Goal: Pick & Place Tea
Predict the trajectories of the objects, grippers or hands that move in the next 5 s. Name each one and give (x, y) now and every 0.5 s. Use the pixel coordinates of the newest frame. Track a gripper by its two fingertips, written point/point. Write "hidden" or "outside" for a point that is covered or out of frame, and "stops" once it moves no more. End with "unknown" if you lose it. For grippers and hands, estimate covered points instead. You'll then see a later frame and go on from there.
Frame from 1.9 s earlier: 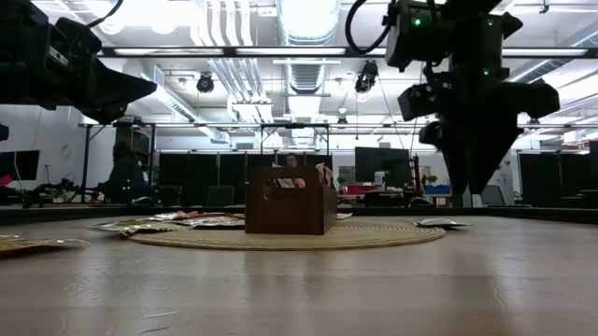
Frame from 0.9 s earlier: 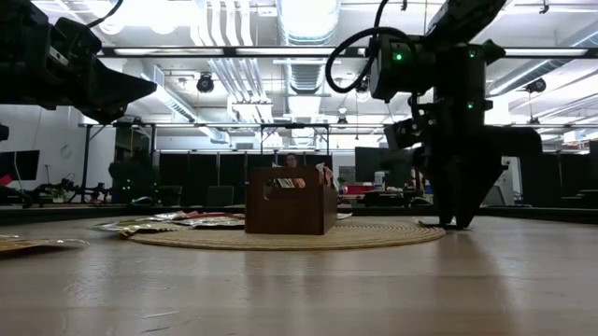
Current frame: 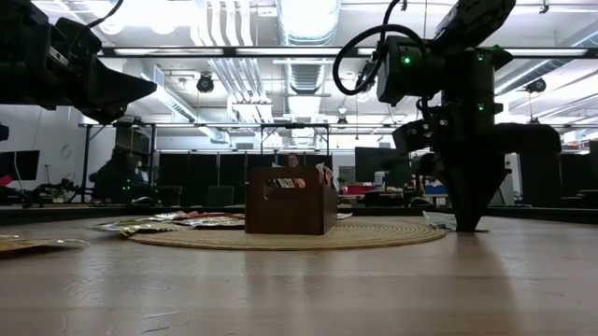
yellow tea packet: (454, 222) (455, 222) (455, 224) (455, 225) (455, 225) (453, 224) (442, 217) (404, 186) (335, 135) (302, 138) (297, 159)
robot's right gripper: (468, 237)/(467, 237) (465, 219)/(465, 219) (464, 193)/(464, 193) (468, 185)/(459, 187) (473, 209)/(457, 209) (476, 230)/(462, 227) (470, 233)/(470, 233) (416, 173)/(416, 173) (327, 109)/(327, 109) (296, 116)/(296, 116) (297, 139)/(297, 139)

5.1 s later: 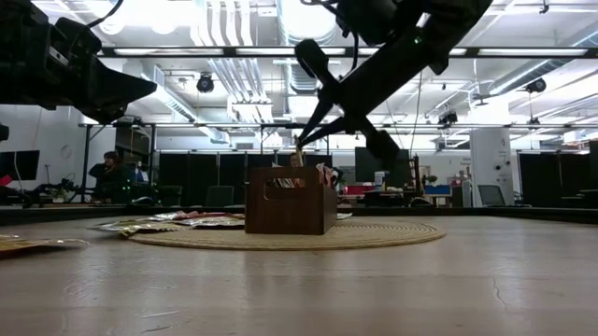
robot's right gripper: (297, 145)/(298, 145) (299, 150)/(299, 150) (298, 150)/(298, 150) (301, 153)/(301, 153) (298, 150)/(308, 161) (265, 94)/(274, 109) (268, 99)/(278, 112) (266, 83)/(278, 101) (294, 108)/(304, 119) (320, 131)/(328, 136) (339, 155)/(346, 157)

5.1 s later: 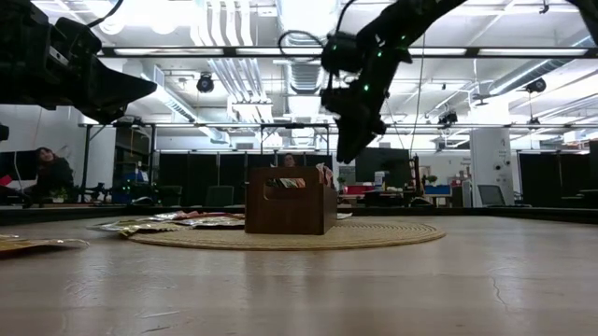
robot's right gripper: (340, 162)/(346, 163) (332, 182)/(343, 184) (339, 195)/(353, 196) (334, 209)/(349, 211) (337, 210)/(352, 212) (343, 211)/(358, 212) (341, 215)/(356, 217) (356, 221)/(356, 221) (356, 203)/(356, 203) (357, 199)/(357, 199) (344, 198)/(355, 199)

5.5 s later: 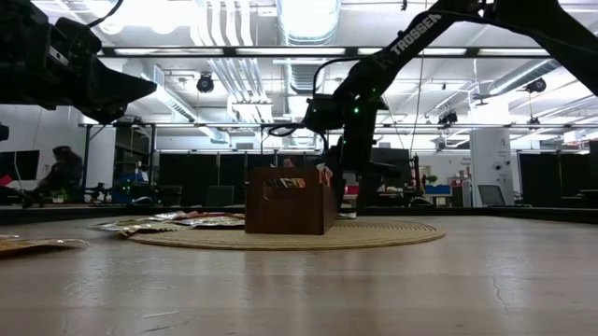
yellow-green tea packet: (341, 215) (342, 215) (343, 215) (344, 216) (346, 215) (351, 214) (351, 205) (350, 174) (332, 139) (303, 109) (290, 105)
robot's right gripper: (337, 212)/(357, 213) (342, 220)/(351, 221) (348, 211)/(348, 211) (348, 200)/(353, 201) (349, 212)/(366, 213) (357, 220)/(360, 220) (358, 208)/(358, 208) (359, 168)/(359, 168) (335, 127)/(335, 127) (296, 95)/(296, 95) (290, 87)/(290, 87)

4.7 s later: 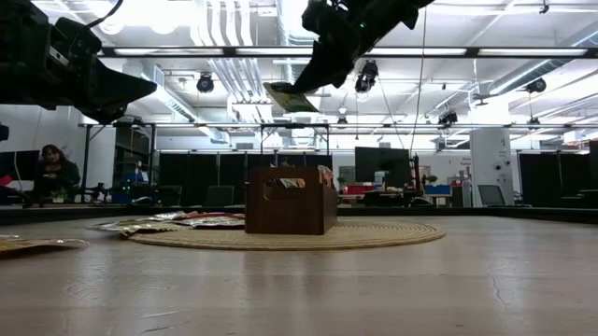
yellow-green tea packet: (291, 97) (290, 110) (290, 122) (300, 152) (296, 164) (295, 166) (293, 171) (291, 183) (290, 189) stops
robot's right gripper: (294, 91)/(294, 91) (290, 91)/(290, 91) (292, 112)/(292, 112) (300, 140)/(300, 140) (297, 154)/(297, 154) (294, 146)/(294, 146) (295, 157)/(294, 157) (298, 158)/(290, 156) (288, 129)/(283, 129) (294, 96)/(292, 101) (338, 96)/(338, 97)

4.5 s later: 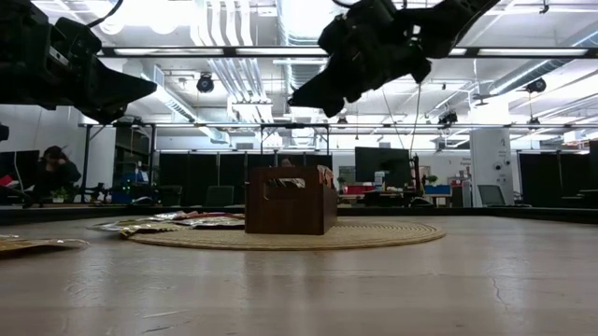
robot's right gripper: (294, 96)/(292, 101) (338, 96)/(338, 97) (392, 75)/(392, 75) (418, 68)/(418, 68) (437, 71)/(437, 72) (448, 68)/(448, 68) (462, 60)/(462, 60) (473, 89)/(473, 89) (476, 78)/(476, 78) stops

